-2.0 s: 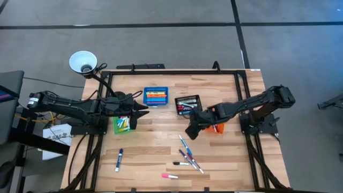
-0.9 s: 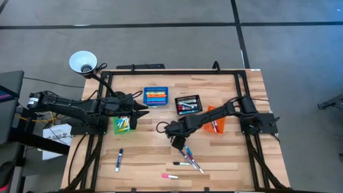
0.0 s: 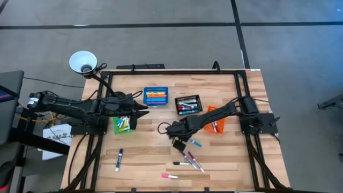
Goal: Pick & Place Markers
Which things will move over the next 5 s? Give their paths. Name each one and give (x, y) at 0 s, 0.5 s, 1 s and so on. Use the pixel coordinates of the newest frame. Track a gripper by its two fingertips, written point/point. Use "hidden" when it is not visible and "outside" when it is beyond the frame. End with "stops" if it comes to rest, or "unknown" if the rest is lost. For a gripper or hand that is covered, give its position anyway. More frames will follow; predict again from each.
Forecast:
light blue thin marker: (191, 141) (214, 123) (212, 123) (210, 122) stops
robot's left gripper: (149, 108)/(149, 111) (149, 108)/(149, 111) (149, 108)/(149, 111) (149, 108)/(149, 111) (149, 108)/(149, 111) (150, 109)/(150, 113) (146, 104)/(147, 108) (138, 105)/(139, 108) (137, 106)/(138, 109) (138, 109)/(138, 109) (141, 114)/(141, 115)
robot's right gripper: (183, 137)/(183, 137) (204, 116)/(205, 116) (210, 112)/(211, 112) (209, 117)/(212, 116) (202, 116)/(206, 114) (185, 119)/(188, 114) (185, 111)/(187, 107) (183, 106)/(184, 103) (181, 99)/(182, 95) (182, 94)/(183, 90) (174, 105)/(175, 100)

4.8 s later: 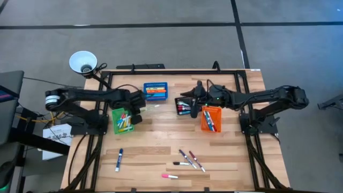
light green thin marker: (151, 108) (154, 116) (155, 120) (156, 122) (156, 121) (156, 119) (155, 120) (156, 119) (156, 117) (157, 117) (165, 118)
robot's left gripper: (139, 111)/(139, 112) (147, 119)/(147, 120) (151, 126)/(151, 127) (152, 125)/(152, 126) (153, 123)/(153, 124) (153, 123)/(153, 124) (153, 122)/(153, 123) (153, 122)/(153, 123) (153, 120)/(153, 122) stops
robot's right gripper: (179, 98)/(180, 94) (167, 116)/(167, 108) (158, 128)/(157, 121) (157, 123)/(156, 120) (156, 122)/(156, 120) (156, 122)/(156, 120) (156, 122)/(156, 119) (156, 122)/(156, 118) (156, 118)/(156, 116) (156, 117)/(156, 115) (166, 119)/(166, 118)

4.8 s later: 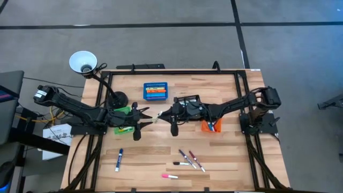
light green thin marker: (158, 117) (176, 119) (194, 120) (212, 121) stops
dark blue thick marker: (119, 160) (119, 160) (119, 160) (119, 160) (119, 160) (119, 160) (119, 160) (119, 160) (126, 154) (136, 143) (146, 132)
robot's left gripper: (153, 118)/(153, 122) (153, 118)/(153, 122) (153, 118)/(153, 122) (153, 118)/(153, 122) (152, 122)/(152, 126) (144, 138)/(144, 142) (127, 155)/(129, 158) (120, 156)/(122, 159) (119, 156)/(121, 159) (134, 148)/(135, 150) (145, 124)/(146, 127)
robot's right gripper: (158, 117)/(158, 116) (192, 118)/(193, 117) (210, 115)/(211, 115) (211, 119)/(213, 118) (203, 120)/(207, 118) (182, 128)/(184, 124) (176, 129)/(177, 125) (175, 129)/(176, 125) (175, 129)/(177, 125) (173, 126)/(174, 122) (176, 128)/(176, 123)

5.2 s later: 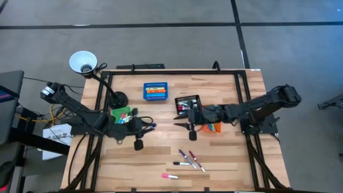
dark blue thick marker: (150, 128) (157, 128) (162, 128) (162, 127) (162, 127) (162, 123) (173, 115) (186, 106) stops
robot's left gripper: (153, 125)/(154, 128) (165, 127)/(164, 129) (165, 127)/(164, 130) (165, 126)/(165, 129) (166, 123)/(165, 127) (165, 120)/(165, 126) (160, 122)/(161, 130) (150, 130)/(151, 136) (150, 131)/(151, 135) (152, 127)/(153, 132) (153, 126)/(154, 131)
robot's right gripper: (174, 124)/(174, 120) (166, 130)/(164, 126) (163, 135)/(160, 128) (161, 134)/(159, 129) (161, 132)/(160, 130) (160, 128)/(159, 125) (174, 115)/(175, 113) (187, 107)/(187, 105) (189, 108)/(190, 104) (188, 121)/(190, 115) (197, 151)/(200, 146)

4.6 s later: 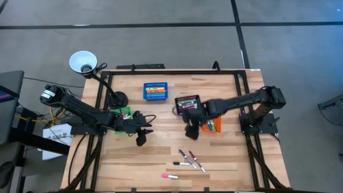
maroon thin marker: (197, 161) (198, 160) (198, 159) (199, 159) hidden (210, 122) stops
robot's right gripper: (189, 128)/(191, 122) (197, 156)/(200, 151) (195, 160)/(198, 155) (196, 155)/(197, 153) (204, 131)/(205, 130) (206, 116)/(208, 115) (208, 117)/(210, 116) (198, 123)/(202, 120) (186, 145)/(188, 142) (182, 155)/(185, 152) (182, 154)/(184, 151)

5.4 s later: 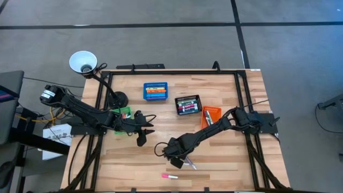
purple thin marker: (188, 160) (207, 135) (211, 123) stops
robot's left gripper: (154, 126)/(155, 131) (154, 126)/(155, 131) (154, 126)/(155, 131) (154, 126)/(155, 131) (154, 126)/(155, 131) (153, 133)/(153, 138) stops
robot's right gripper: (182, 154)/(183, 151) (196, 132)/(197, 131) (203, 116)/(204, 115) (207, 114)/(208, 113) (199, 116)/(201, 114) (187, 138)/(187, 135) (193, 137)/(193, 133) (184, 159)/(183, 155) (180, 165)/(179, 159) stops

